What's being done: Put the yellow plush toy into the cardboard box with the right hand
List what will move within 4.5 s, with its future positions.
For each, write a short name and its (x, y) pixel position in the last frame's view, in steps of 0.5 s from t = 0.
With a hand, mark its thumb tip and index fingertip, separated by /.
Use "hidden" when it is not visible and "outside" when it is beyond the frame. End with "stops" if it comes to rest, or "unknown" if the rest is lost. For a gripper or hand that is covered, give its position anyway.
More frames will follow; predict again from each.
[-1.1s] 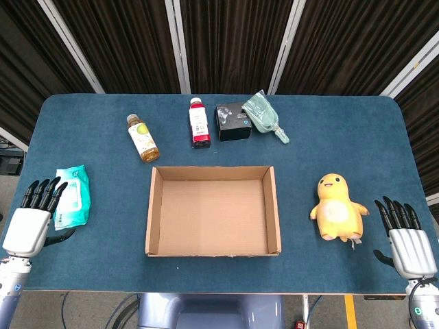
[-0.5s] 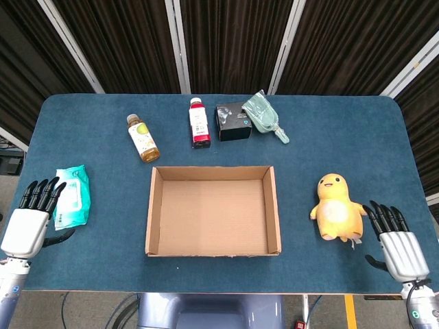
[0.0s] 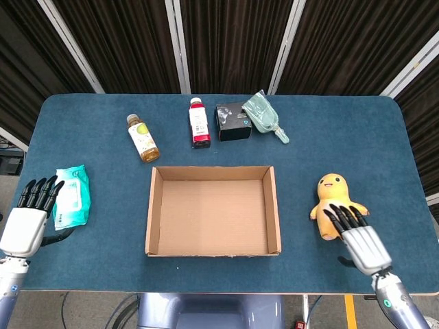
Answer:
yellow plush toy: (338, 209) (338, 209) (338, 207) (336, 205) (340, 203) (317, 195) (244, 199) (220, 200) (223, 211) (225, 213)
left robot hand: (73, 228)/(64, 181) (70, 223)/(59, 177) (66, 219)/(55, 173) (62, 219)/(51, 174) (60, 221)/(46, 174) (57, 221)/(43, 174) (60, 225)/(49, 178) (61, 228)/(51, 180) stops
right robot hand: (339, 258)/(323, 209) (329, 246)/(309, 202) (335, 236)/(316, 197) (334, 230)/(316, 198) (337, 226)/(319, 201) (310, 222)/(292, 198) (233, 230)/(216, 207) (203, 238)/(177, 202) (236, 222)/(218, 177) (319, 201)/(312, 151)

